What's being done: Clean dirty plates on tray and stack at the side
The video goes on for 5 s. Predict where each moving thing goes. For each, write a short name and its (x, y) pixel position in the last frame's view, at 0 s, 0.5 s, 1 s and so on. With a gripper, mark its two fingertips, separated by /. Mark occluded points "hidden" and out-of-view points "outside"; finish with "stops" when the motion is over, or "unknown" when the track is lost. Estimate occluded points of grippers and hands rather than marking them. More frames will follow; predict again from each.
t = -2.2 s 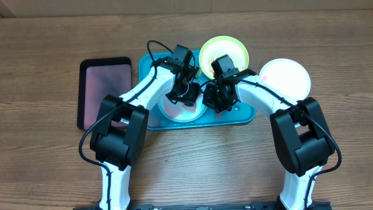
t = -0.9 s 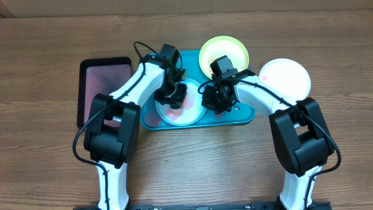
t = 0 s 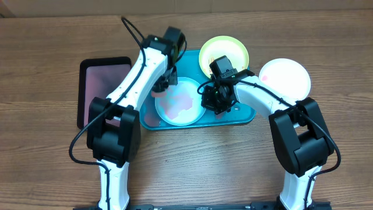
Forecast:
light blue plate: (180, 101) (192, 103) (206, 94) (221, 85) (229, 77) (229, 75) (225, 80) (223, 84) (229, 85) (251, 71) (282, 75)
right gripper: (202, 103)/(205, 106) (212, 103)/(217, 106) (223, 95)/(228, 97) (234, 87)/(239, 89) (239, 86)/(245, 84) (239, 84)/(245, 83) (236, 89)/(242, 88) (236, 93)/(241, 91) (244, 90)/(249, 92) (270, 80)/(274, 83) (297, 85)/(301, 88)

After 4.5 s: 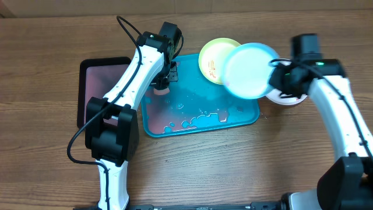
light blue plate: (251, 71) (282, 75) (286, 81) stops
teal tray: (199, 94) (199, 94) (199, 94) (199, 94) (199, 94) (199, 94) (199, 94) (199, 94) (198, 90) (198, 89) (197, 86)
right gripper: (270, 80)/(274, 83) (297, 85)/(301, 88) (301, 85)/(305, 90) (268, 75)/(274, 82) (252, 80)/(258, 87) (252, 89)/(259, 93) (253, 95)/(261, 97) (253, 101)/(261, 102) (251, 106)/(256, 107) (251, 107)/(256, 109) (251, 102)/(256, 103)

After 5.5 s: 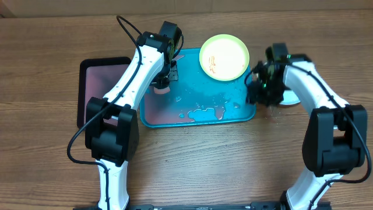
yellow plate: (224, 57) (224, 57) (221, 64) (216, 73) (207, 85) (199, 98) (194, 96) (190, 94) (188, 93) (188, 93) (188, 89)
pink sponge: (161, 90) (162, 89) (162, 89) (162, 89) (162, 89) (162, 89) (167, 93) (173, 97) (183, 103) (192, 107) (179, 97)
left gripper: (161, 90)/(162, 86) (161, 90)/(163, 85) (161, 90)/(163, 85) (161, 90)/(163, 85) (161, 90)/(163, 85) (161, 90)/(163, 85) (167, 93)/(168, 89) (172, 97)/(173, 92) (183, 103)/(184, 98) (191, 107)/(193, 102) (179, 97)/(181, 93)
right gripper: (248, 100)/(256, 101) (237, 64)/(244, 71) (233, 74)/(238, 79) (228, 81)/(232, 83) (221, 83)/(225, 83) (214, 86)/(218, 83) (212, 87)/(216, 87) (210, 89)/(215, 90) stops

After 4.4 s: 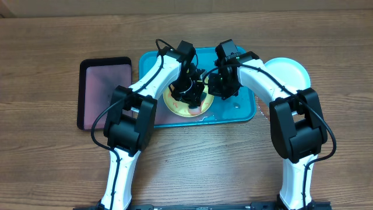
pink sponge: (195, 109) (182, 99) (177, 94) (193, 104) (179, 99) (171, 95) (188, 97) (178, 98) (178, 98) (181, 98) (173, 98)
left gripper: (194, 109)/(196, 104) (181, 99)/(183, 95) (176, 94)/(178, 90) (191, 105)/(194, 100) (178, 100)/(180, 95) (171, 97)/(172, 92) (187, 98)/(189, 93) (177, 99)/(179, 94) (177, 100)/(179, 94) (180, 99)/(182, 94) (172, 98)/(174, 93)

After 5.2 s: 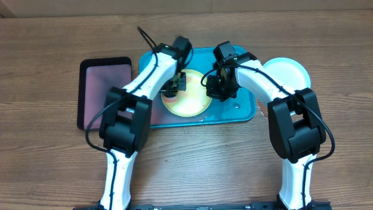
yellow plate: (186, 93) (189, 94) (192, 94) (218, 70) (228, 64) (225, 56) (225, 57) (231, 64) (245, 71) (262, 74) (279, 78)
pink sponge: (170, 97) (166, 85) (162, 72) stops
left gripper: (169, 98)/(171, 93) (165, 85)/(166, 80) (161, 72)/(162, 67) stops
right gripper: (207, 92)/(212, 93) (210, 92)/(214, 94) (212, 92)/(216, 94) (234, 75)/(238, 77) (239, 72)/(245, 72) (237, 69)/(242, 67) (237, 70)/(242, 67) (243, 72)/(249, 72) (259, 76)/(264, 77) (278, 79)/(282, 81) (296, 82)/(300, 85)

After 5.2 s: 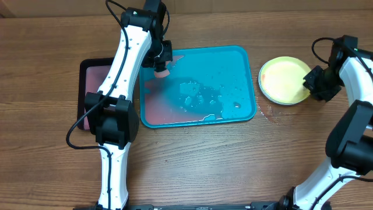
pink sponge: (161, 73) (150, 73) (139, 74) (127, 90) (115, 106) (112, 109) stops
left gripper: (161, 73)/(162, 68) (149, 74)/(151, 69) (138, 75)/(139, 69) (126, 91)/(126, 85) (115, 106)/(113, 102) (113, 110)/(110, 103) (118, 107)/(115, 96) (124, 101)/(123, 87) (131, 96)/(131, 77) stops
right gripper: (304, 83)/(308, 87) (282, 74)/(295, 83) (260, 65)/(282, 78) (257, 66)/(279, 79) (253, 66)/(277, 80) (253, 72)/(277, 83) (254, 81)/(274, 90) (254, 93)/(267, 98) (254, 105)/(259, 106) stops

